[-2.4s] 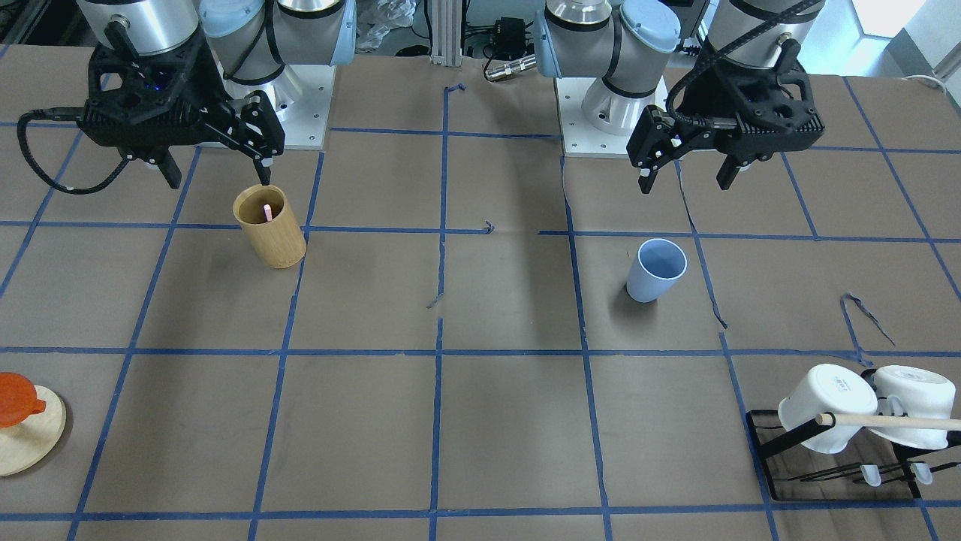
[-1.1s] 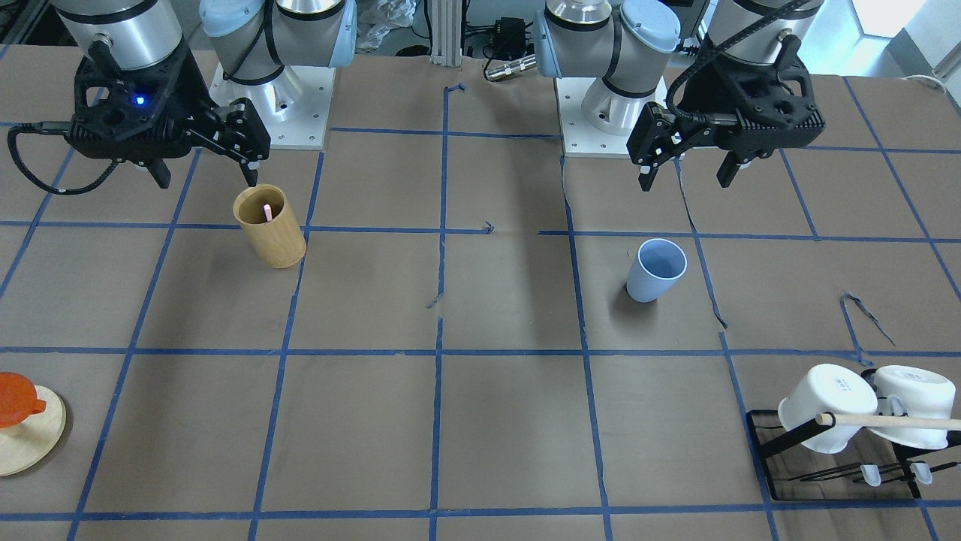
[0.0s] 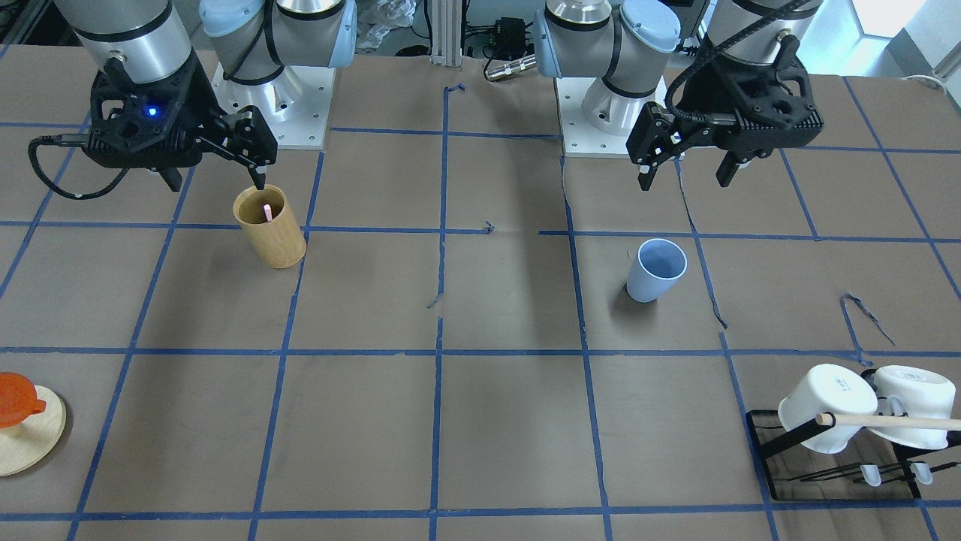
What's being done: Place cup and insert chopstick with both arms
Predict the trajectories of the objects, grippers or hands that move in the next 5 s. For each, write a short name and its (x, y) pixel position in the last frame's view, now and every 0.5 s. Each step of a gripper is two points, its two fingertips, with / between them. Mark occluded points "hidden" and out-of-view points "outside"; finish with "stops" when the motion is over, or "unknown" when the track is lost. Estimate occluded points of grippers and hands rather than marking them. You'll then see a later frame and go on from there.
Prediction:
light blue cup: (655, 269) (655, 269) (655, 269) (655, 269) (652, 269) (624, 275) (596, 281) (526, 286) (462, 287) (452, 287) (443, 287)
pink chopstick: (272, 230) (272, 230) (272, 230) hidden hidden hidden hidden hidden hidden hidden (249, 198)
robot's left gripper: (717, 180)/(646, 185) (717, 181)/(646, 185) (704, 186)/(636, 191) (674, 220)/(618, 225) (665, 249)/(615, 252) (641, 260)/(633, 261) (609, 270)/(606, 270) (503, 278)/(501, 279) (441, 278)/(438, 279) (438, 276)/(415, 282) (498, 261)/(438, 273)
robot's right gripper: (260, 185)/(183, 187) (260, 185)/(184, 186) (265, 197)/(191, 198) (286, 218)/(221, 220) (292, 214)/(229, 219) (288, 211)/(244, 218) (277, 215)/(254, 220) (271, 219)/(257, 223) (267, 220)/(260, 221) (257, 209)/(250, 210) (222, 177)/(214, 178)

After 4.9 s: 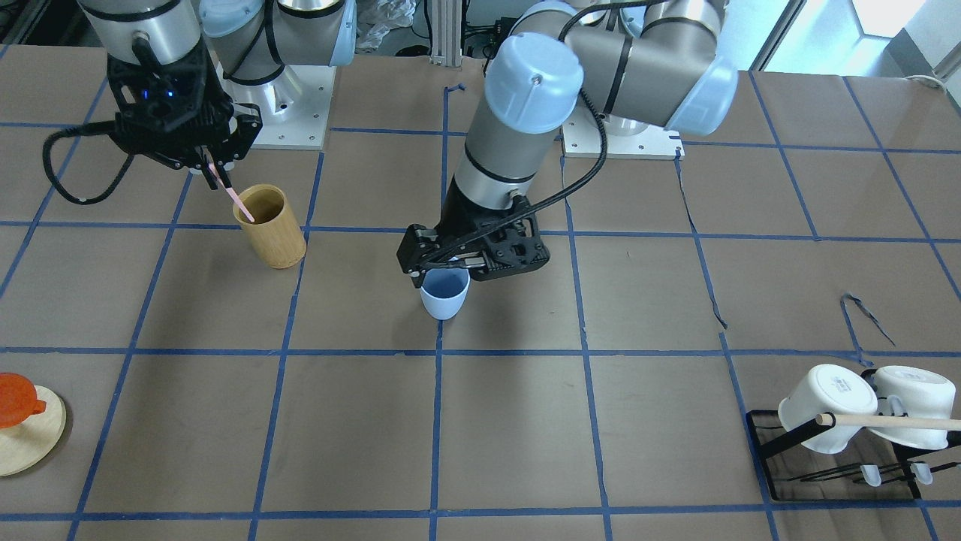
pink chopstick: (233, 194) (312, 214) (391, 233) (436, 247) (442, 255) (452, 266) (462, 276) (468, 285) stops
robot's left gripper: (478, 268)/(421, 280) (607, 197)/(539, 202) (667, 181)/(596, 180) (676, 185)/(602, 181) stops
robot's right gripper: (228, 184)/(220, 185) (244, 186)/(235, 188) (384, 216)/(376, 219) (441, 218)/(434, 221) (450, 223)/(443, 225) (450, 235)/(443, 237) (455, 242)/(436, 249) (463, 237)/(412, 255) (356, 226)/(282, 241) (281, 198)/(198, 207) (270, 172)/(188, 181)

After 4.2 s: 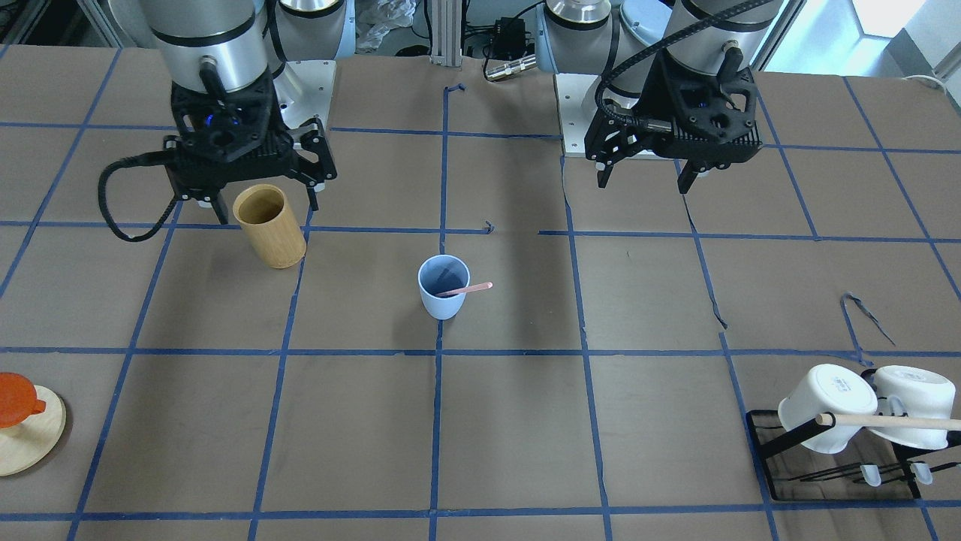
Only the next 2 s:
robot's right gripper: (316, 208)/(235, 221) (276, 186)/(193, 195) (263, 165)/(179, 173) (261, 157)/(177, 164) (262, 155)/(178, 162)

